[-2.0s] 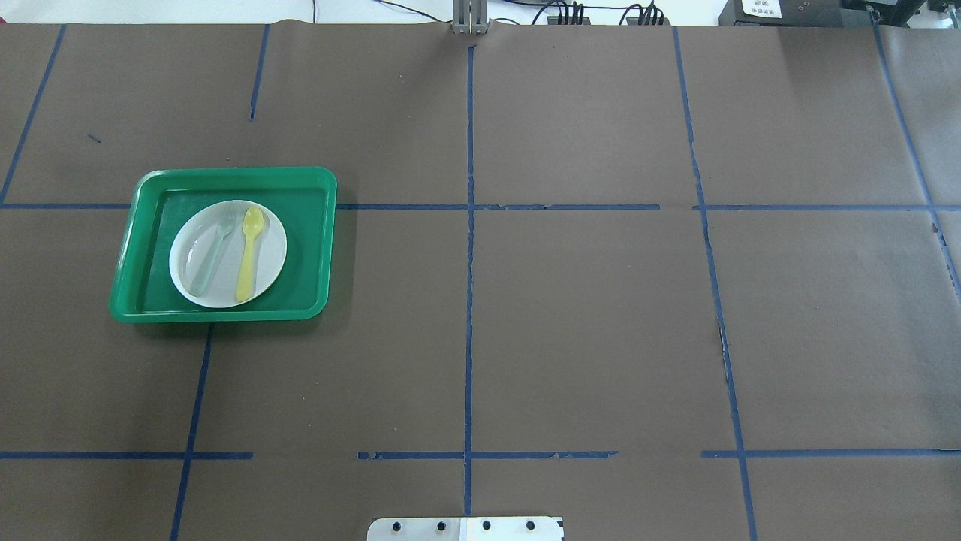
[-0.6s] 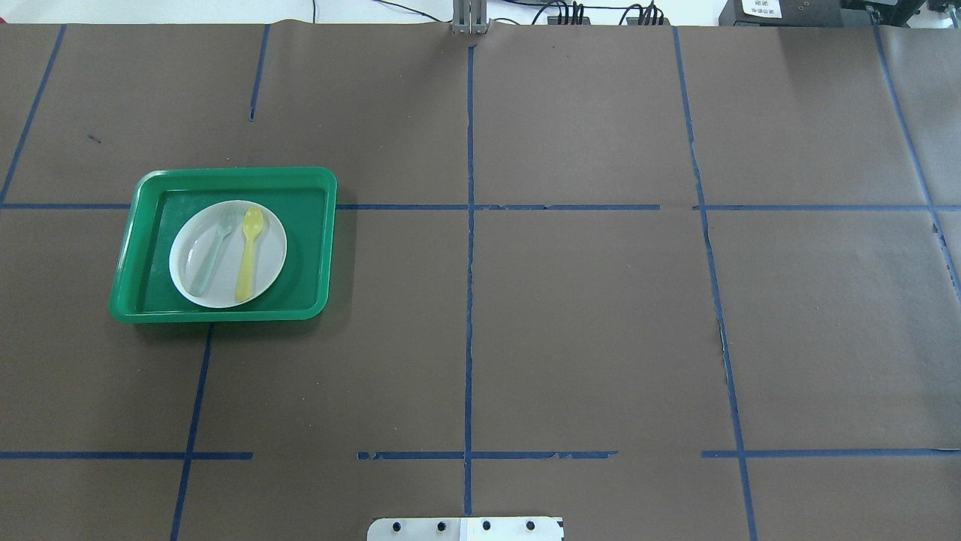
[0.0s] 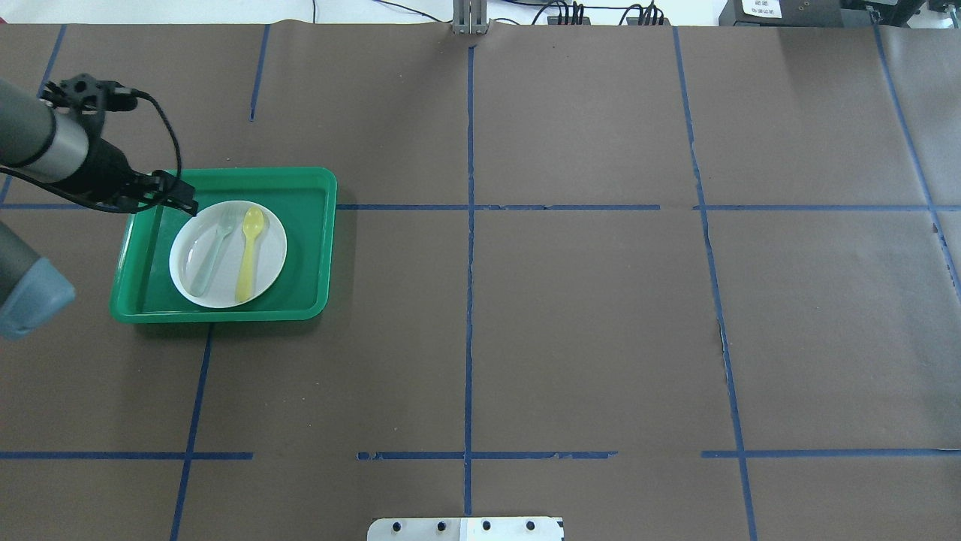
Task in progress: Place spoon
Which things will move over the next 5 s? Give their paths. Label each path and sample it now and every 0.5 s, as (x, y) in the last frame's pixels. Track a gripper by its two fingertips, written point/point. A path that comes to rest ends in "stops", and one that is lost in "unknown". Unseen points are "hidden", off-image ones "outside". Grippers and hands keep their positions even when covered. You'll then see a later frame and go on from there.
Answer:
yellow plastic spoon: (249, 252) (249, 252) (249, 252) (249, 252) (249, 252) (249, 252) (249, 252) (249, 252) (245, 248) (251, 232) (273, 226)
robot's left gripper: (132, 208)/(187, 212) (204, 239)/(256, 241) (222, 255)/(255, 256) (228, 258)/(256, 259) (235, 262)/(262, 263) (236, 263)/(261, 264) (237, 265)/(257, 265) (239, 265)/(254, 266) (240, 265)/(251, 265) (240, 245)/(251, 243) (273, 231)/(284, 228)

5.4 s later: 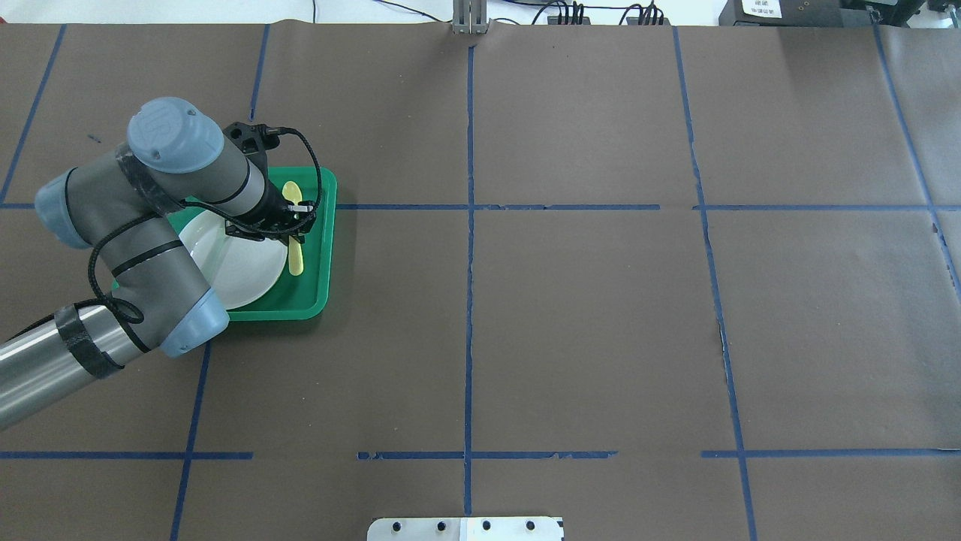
robot's left gripper: (289, 242)/(300, 240) (297, 251)/(308, 250) (296, 251)/(312, 249) (293, 243)/(317, 240) (238, 204)/(289, 194) (103, 172)/(167, 175) outside outside outside outside outside

